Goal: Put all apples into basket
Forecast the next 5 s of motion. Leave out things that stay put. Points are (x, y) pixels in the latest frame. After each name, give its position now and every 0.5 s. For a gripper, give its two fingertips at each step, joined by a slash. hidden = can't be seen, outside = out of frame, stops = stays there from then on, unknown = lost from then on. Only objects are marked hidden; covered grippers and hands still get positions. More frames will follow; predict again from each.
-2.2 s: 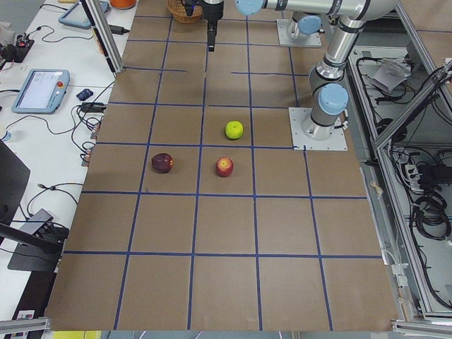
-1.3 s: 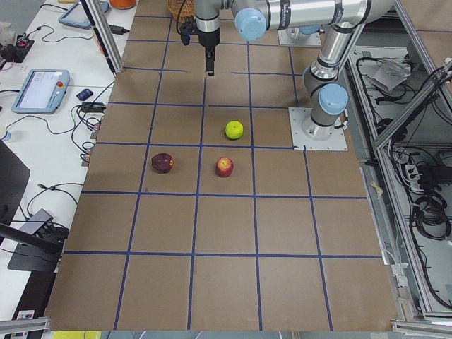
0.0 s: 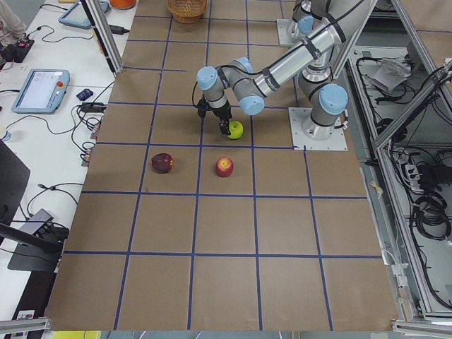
green apple: (234, 130) (233, 129) (233, 129) (219, 106) (203, 78) (204, 75) (206, 72) (207, 69) (207, 69) hidden hidden
robot's left gripper: (229, 134)/(230, 119) (233, 139)/(234, 124) (235, 139)/(236, 126) (220, 124)/(220, 110) (203, 88)/(202, 76) (203, 73)/(201, 60) (209, 76)/(207, 64) (203, 72)/(200, 58) (196, 84)/(194, 69) (198, 118)/(200, 103) (209, 156)/(214, 139)
robot's right gripper: outside outside outside outside outside outside outside (215, 3)/outside (207, 16)/(210, 7) (205, 42)/(210, 33) (208, 58)/(213, 49)

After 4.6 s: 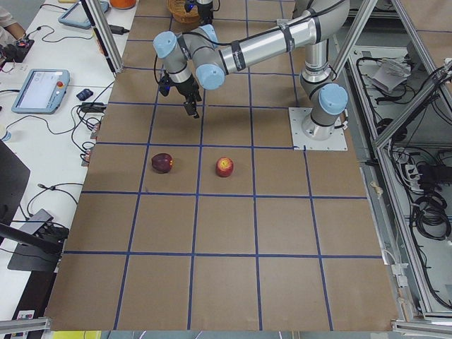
green apple: hidden hidden hidden (205, 63) (202, 51) (198, 39) (196, 31) hidden hidden hidden hidden
red-yellow apple: (225, 167) (225, 166) (226, 166) (224, 159) (219, 145) (214, 132) (208, 110) (203, 80) (205, 69) stops
robot's left gripper: (200, 129)/(203, 113) (213, 162)/(217, 145) (223, 170)/(227, 154) (224, 173)/(229, 157) (224, 174)/(228, 158) (217, 158)/(220, 145) (208, 113)/(208, 101) (202, 78)/(200, 69) (206, 73)/(204, 64) (208, 72)/(206, 61) (195, 71)/(194, 58)
robot's right gripper: (206, 48)/(211, 38) (207, 61)/(212, 52) (205, 68)/(209, 59) (204, 73)/(208, 64) (205, 76)/(209, 66) (201, 64)/(205, 56) (188, 21)/(194, 14) outside outside outside outside

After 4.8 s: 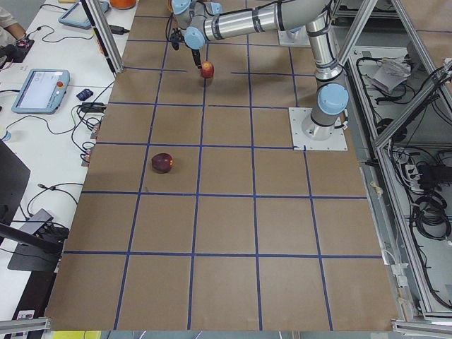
dark red apple: (162, 163) (162, 163) (162, 163) (162, 163) (162, 161) (162, 154) (162, 148) (168, 122) (177, 92) (189, 74) (196, 70)
robot's left gripper: (201, 69)/(199, 57) (184, 83)/(185, 69) (167, 125)/(172, 110) (159, 160)/(167, 145) (160, 170)/(168, 154) (160, 171)/(168, 156) (160, 158)/(167, 145) (167, 123)/(172, 112) (178, 98)/(180, 86) (192, 77)/(191, 66) (206, 67)/(206, 58)
robot's right gripper: outside outside outside (187, 23)/(192, 15) (198, 52)/(204, 43) (205, 66)/(210, 56) (207, 72)/(211, 61) (207, 76)/(211, 67) (199, 65)/(203, 58) (183, 24)/(189, 17) (187, 2)/outside

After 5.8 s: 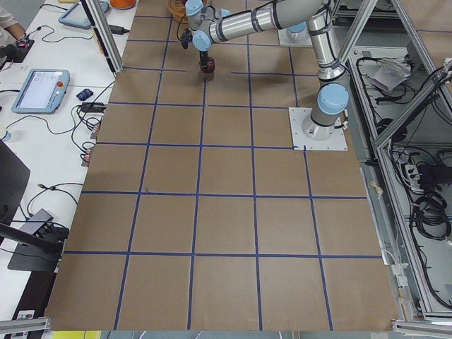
dark red apple: (206, 65) (206, 65) (206, 65) (206, 65) (206, 65) (206, 65) (206, 65) (202, 57) (193, 42) hidden hidden
robot's left gripper: (205, 69)/(204, 57) (204, 52)/(202, 40) (217, 50)/(215, 37) (214, 57)/(215, 43) (209, 58)/(211, 44) stops
robot's right gripper: (188, 5)/outside (190, 7)/outside (189, 1)/outside (191, 23)/(193, 15) (199, 50)/(200, 41) (203, 64)/(203, 56) (207, 70)/(207, 61) (208, 72)/(208, 64) (194, 52)/(196, 45) (180, 11)/(185, 4) (182, 3)/outside

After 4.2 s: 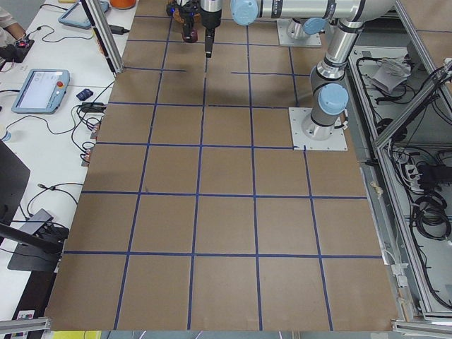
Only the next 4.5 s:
robot's right gripper: (185, 31)/(189, 25) (181, 3)/outside (183, 5)/outside (187, 12)/(191, 6) (186, 13)/(191, 5) outside outside outside outside outside

